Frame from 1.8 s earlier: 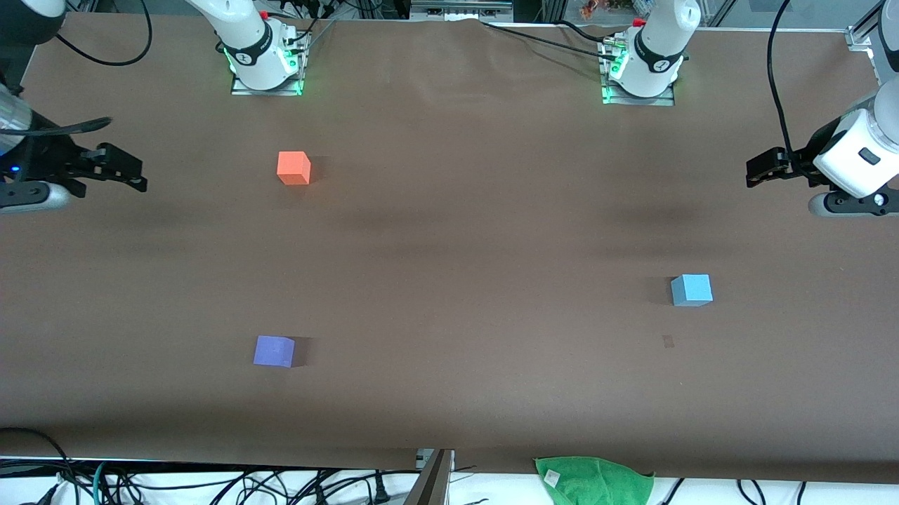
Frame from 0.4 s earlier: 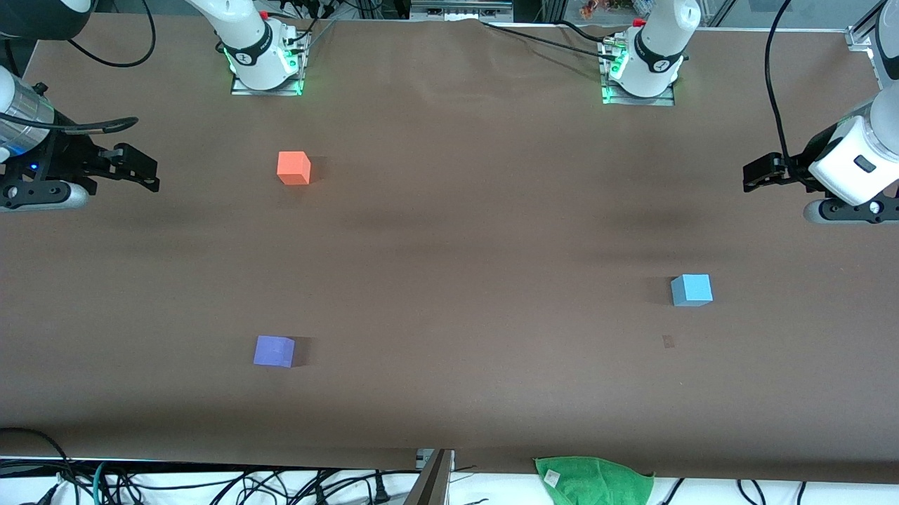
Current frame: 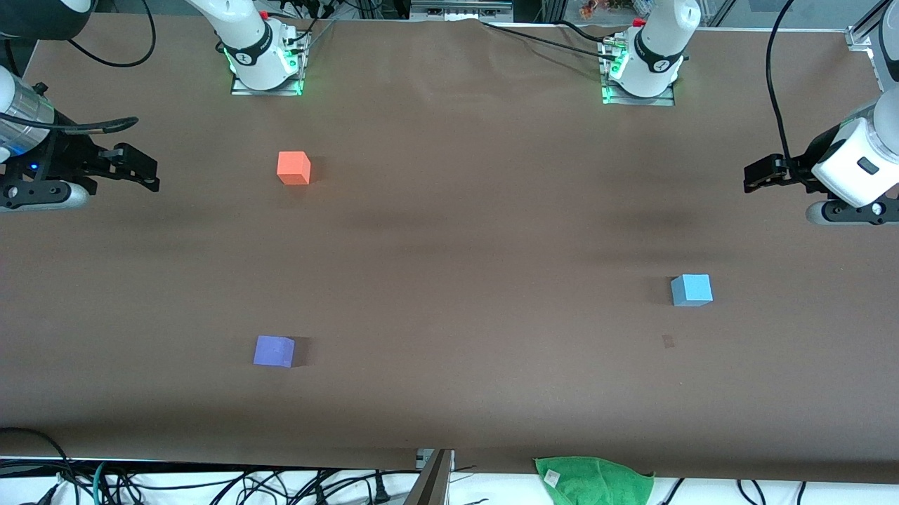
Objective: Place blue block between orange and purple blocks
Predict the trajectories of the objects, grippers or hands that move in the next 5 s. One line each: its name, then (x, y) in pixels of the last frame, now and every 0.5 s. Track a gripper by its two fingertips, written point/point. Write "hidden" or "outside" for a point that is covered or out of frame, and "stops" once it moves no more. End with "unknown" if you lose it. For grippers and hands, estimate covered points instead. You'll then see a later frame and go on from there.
light blue block: (691, 290) (691, 290) (691, 290) (691, 290) (691, 290) (691, 290) (691, 290) (691, 290) (690, 290) (670, 290) (598, 286)
robot's left gripper: (748, 187)/(804, 186) (746, 190)/(802, 189) (754, 187)/(809, 189) (749, 201)/(799, 205) (715, 232)/(759, 236) (696, 264)/(736, 267) (687, 281)/(726, 285) (678, 283)/(716, 287) (672, 287)/(707, 290) (668, 289)/(690, 291) (582, 284)/(605, 281)

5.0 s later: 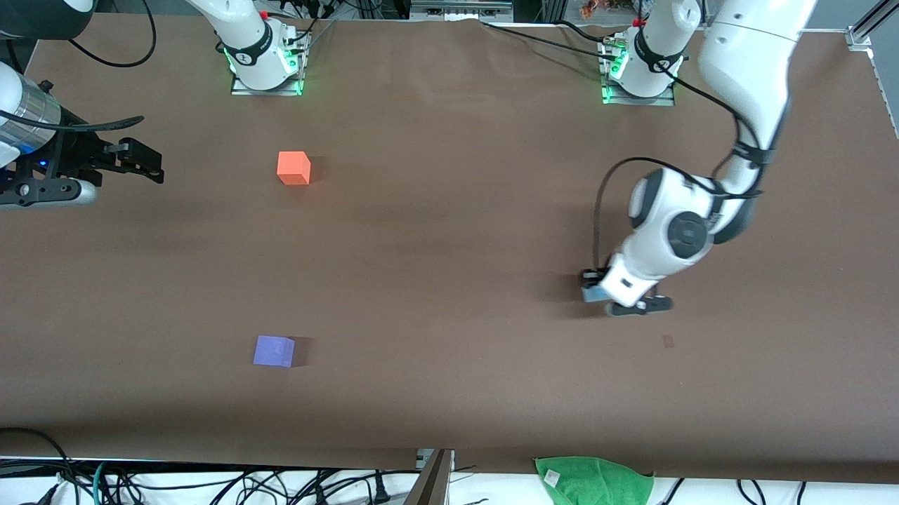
light blue block: (598, 286) hidden hidden hidden (455, 257) (455, 257) (455, 257) (455, 257) hidden hidden hidden
robot's left gripper: (584, 284)/(607, 281) (488, 267)/(511, 265) (447, 257)/(470, 255) (438, 258)/(472, 255) (490, 262)/(533, 252) (636, 251)/(686, 245) (748, 203)/(803, 200) (776, 169)/(833, 166) (782, 170)/(841, 166) stops
robot's right gripper: (103, 181)/(159, 178) (105, 182)/(160, 179) (114, 195)/(168, 193) (115, 207)/(169, 204) (156, 220)/(206, 216) (263, 246)/(307, 237) (395, 260)/(434, 257) (430, 272)/(468, 268) (440, 265)/(477, 262) (442, 268)/(465, 267) (379, 286)/(404, 284)

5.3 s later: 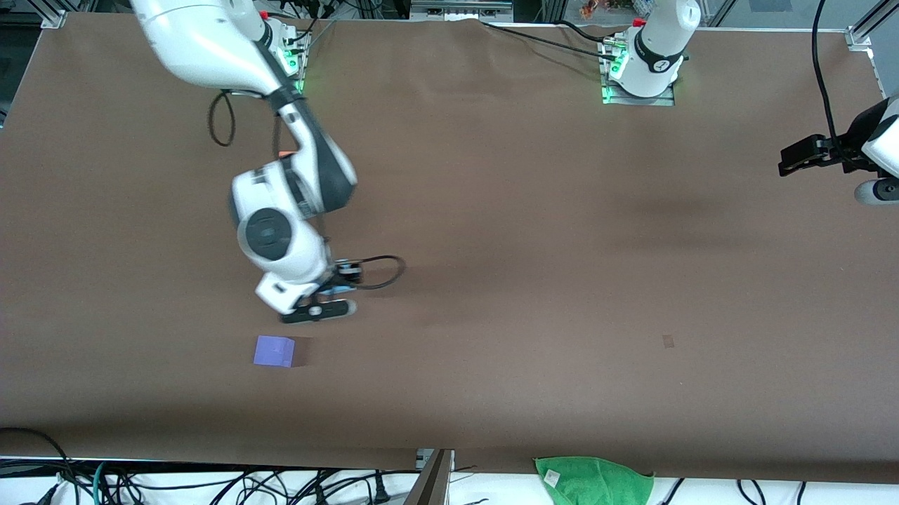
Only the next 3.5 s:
light blue block: (339, 279) (284, 275) (288, 268) (290, 263) stops
robot's right gripper: (321, 287)/(346, 284) (269, 283)/(292, 282) (278, 274)/(300, 276) (277, 268)/(299, 270) (272, 265)/(298, 268) (260, 266)/(296, 271) (234, 255)/(276, 258) (171, 179)/(222, 182)

